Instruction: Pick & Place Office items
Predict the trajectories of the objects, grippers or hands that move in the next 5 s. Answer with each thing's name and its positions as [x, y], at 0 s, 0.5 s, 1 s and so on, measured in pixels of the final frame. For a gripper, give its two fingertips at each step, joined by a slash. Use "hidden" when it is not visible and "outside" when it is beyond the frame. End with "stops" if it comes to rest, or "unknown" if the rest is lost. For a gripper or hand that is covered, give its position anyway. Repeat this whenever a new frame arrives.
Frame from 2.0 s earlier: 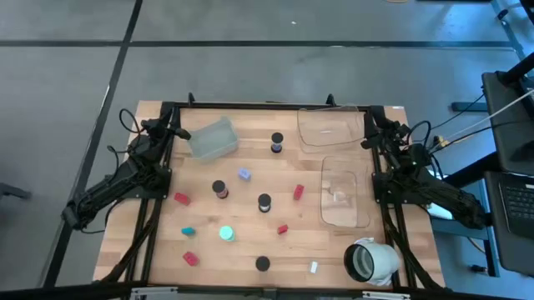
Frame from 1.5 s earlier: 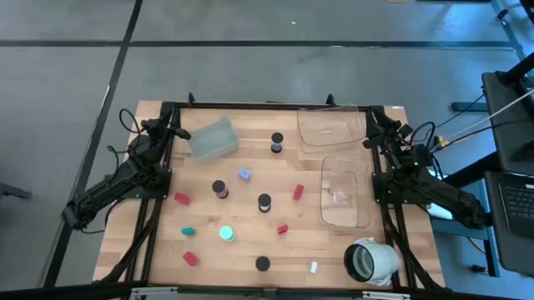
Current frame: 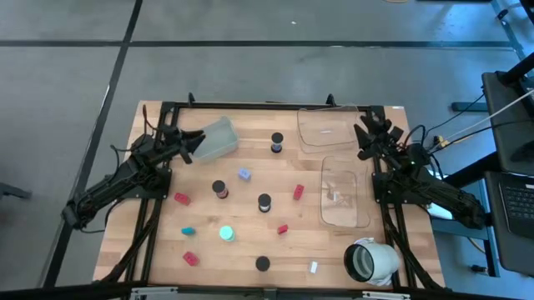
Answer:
robot's right gripper: [354, 124]/[360, 116] [351, 124]/[358, 116] [336, 123]/[345, 113] [314, 121]/[322, 108] [297, 138]/[299, 124] [278, 144]/[279, 128] [275, 147]/[276, 130] [275, 144]/[278, 127] [272, 145]/[277, 130] stops

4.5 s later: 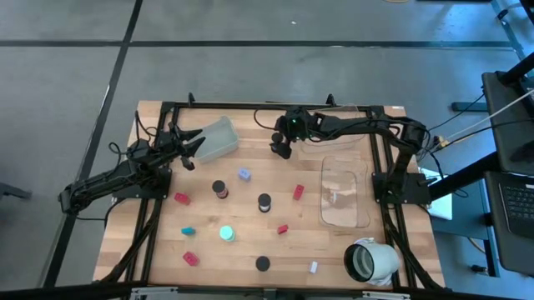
purple sand timer with black caps: [277, 142] [277, 138] [277, 134] [277, 130] [316, 114] [332, 123] [337, 125] [338, 125] [338, 125] hidden [338, 125]
robot's right gripper: [270, 145]/[275, 130] [271, 143]/[275, 132] [271, 142]/[275, 134] [273, 127]/[277, 117] [310, 113]/[317, 105] [330, 116]/[339, 111] [334, 119]/[343, 115] [334, 119]/[344, 115] [330, 114]/[345, 107] [307, 151]/[308, 136] [301, 187]/[296, 172]

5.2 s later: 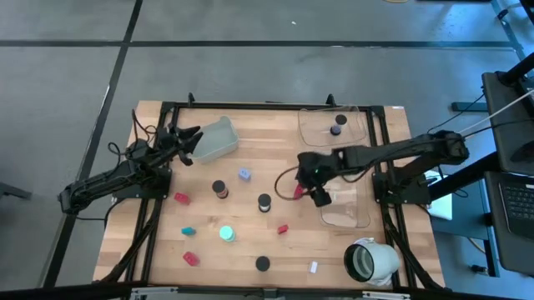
large red block: [299, 193] [299, 193] hidden hidden hidden hidden hidden [325, 157] hidden hidden hidden
robot's right gripper: [301, 195]/[296, 180] [303, 201]/[295, 186] [304, 201]/[294, 186] [302, 198]/[292, 185] [301, 197]/[295, 189] [299, 195]/[296, 189] [299, 183]/[297, 176] [327, 160]/[329, 153] [344, 175]/[347, 169] stops

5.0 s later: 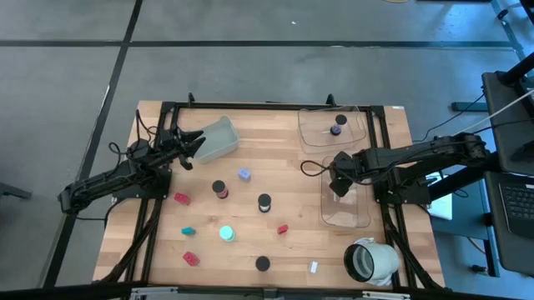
slim red block: [283, 229] [283, 229] [283, 229] [283, 229] [283, 229] [283, 229] [283, 229] [283, 229] [284, 230] [281, 215] [265, 176]
robot's left gripper: [204, 132]/[206, 138] [204, 132]/[206, 138] [204, 132]/[206, 138] [204, 132]/[206, 138] [205, 136]/[207, 141] [208, 140]/[209, 145] [208, 140]/[209, 145] [208, 140]/[209, 145] [208, 140]/[209, 145] [192, 137]/[191, 145] [203, 143]/[202, 158]
robot's right gripper: [342, 178]/[346, 173] [340, 179]/[347, 171] [323, 171]/[330, 159] [296, 199]/[296, 184] [288, 232]/[284, 217] [284, 238]/[280, 224] [282, 235]/[281, 227] [281, 232]/[280, 227] [282, 234]/[282, 231] [282, 220]/[282, 217] [272, 170]/[272, 167]

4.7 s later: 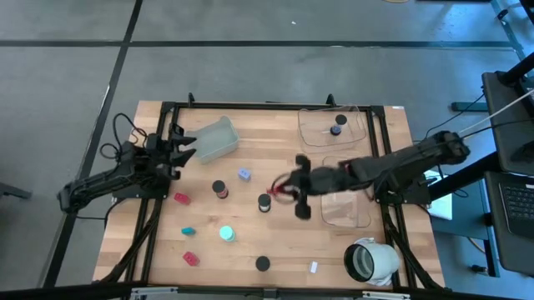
slim red block: [274, 191] [258, 163] [250, 164] [249, 165] [249, 165] [249, 165] [249, 166] [243, 136] [226, 128] [218, 139] [218, 141]
robot's left gripper: [197, 139]/[197, 149] [211, 143]/[211, 157] [226, 144]/[227, 158] [248, 159]/[248, 175] [250, 163]/[249, 172] [249, 165]/[249, 169] [249, 165]/[249, 169] [239, 128]/[241, 130] [224, 132]/[226, 134] [215, 140]/[217, 142] [215, 140]/[217, 142]
robot's right gripper: [277, 191]/[277, 188] [264, 164]/[265, 160] [258, 165]/[258, 161] [255, 166]/[256, 162] [255, 166]/[256, 163] [255, 166]/[256, 163] [259, 170]/[262, 155] [280, 172]/[284, 153] stops

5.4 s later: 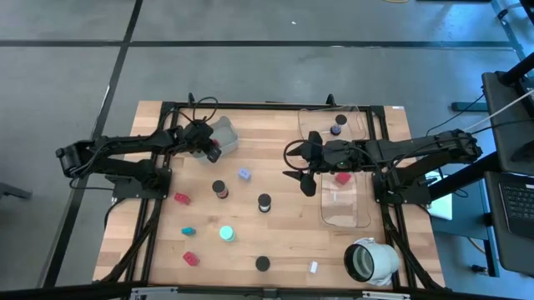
white sand timer with black caps: [264, 203] [264, 203] [264, 203] [264, 203] [264, 203] [264, 203] [265, 202] [266, 201] [266, 200] [296, 144] [318, 129]
robot's left gripper: [213, 141]/[216, 144] [220, 129]/[226, 135] [233, 148]/[236, 156] [238, 159]/[239, 167] [238, 161]/[239, 170] stops
robot's right gripper: [283, 172]/[287, 154] [284, 173]/[289, 156] [281, 195]/[284, 178] [265, 218]/[265, 200] [260, 212]/[260, 193] [260, 212]/[261, 189] [260, 210]/[262, 189] [261, 206]/[263, 194] [263, 201]/[265, 190] [292, 146]/[299, 136] [315, 124]/[324, 118]

